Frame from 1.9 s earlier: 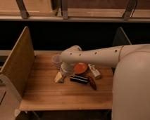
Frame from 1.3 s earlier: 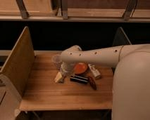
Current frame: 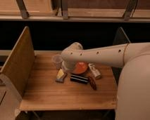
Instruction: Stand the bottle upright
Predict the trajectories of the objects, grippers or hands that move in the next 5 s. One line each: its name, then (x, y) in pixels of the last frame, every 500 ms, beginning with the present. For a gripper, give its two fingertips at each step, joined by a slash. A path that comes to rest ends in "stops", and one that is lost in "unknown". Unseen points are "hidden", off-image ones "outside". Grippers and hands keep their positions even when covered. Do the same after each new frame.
robot's right gripper: (59, 79)/(73, 71) (67, 72)/(80, 63) (73, 68)/(86, 60) (82, 61)/(96, 55) (83, 62)/(96, 55) (91, 61)/(104, 57) (92, 61)/(105, 58) (91, 62)/(105, 59) (91, 62)/(103, 59) (89, 63)/(102, 61) (89, 65)/(101, 63)

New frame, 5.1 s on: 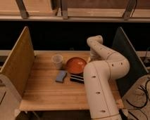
robot's right gripper: (89, 66)/(101, 64) (89, 67)/(99, 65) (93, 65)/(95, 65) (92, 61)/(93, 60) (92, 55)/(93, 55) (92, 53)/(92, 53) (94, 54)/(94, 54) (92, 53)/(93, 53) stops

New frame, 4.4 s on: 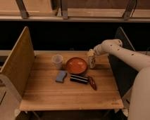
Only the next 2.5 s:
white printed bottle: (92, 61) (91, 62) (91, 63) (91, 64) stops
robot's right gripper: (91, 53)/(92, 53) (92, 52)/(92, 52) (90, 55)/(93, 53) (86, 56)/(95, 53) (87, 56)/(95, 53) (87, 56)/(96, 53)

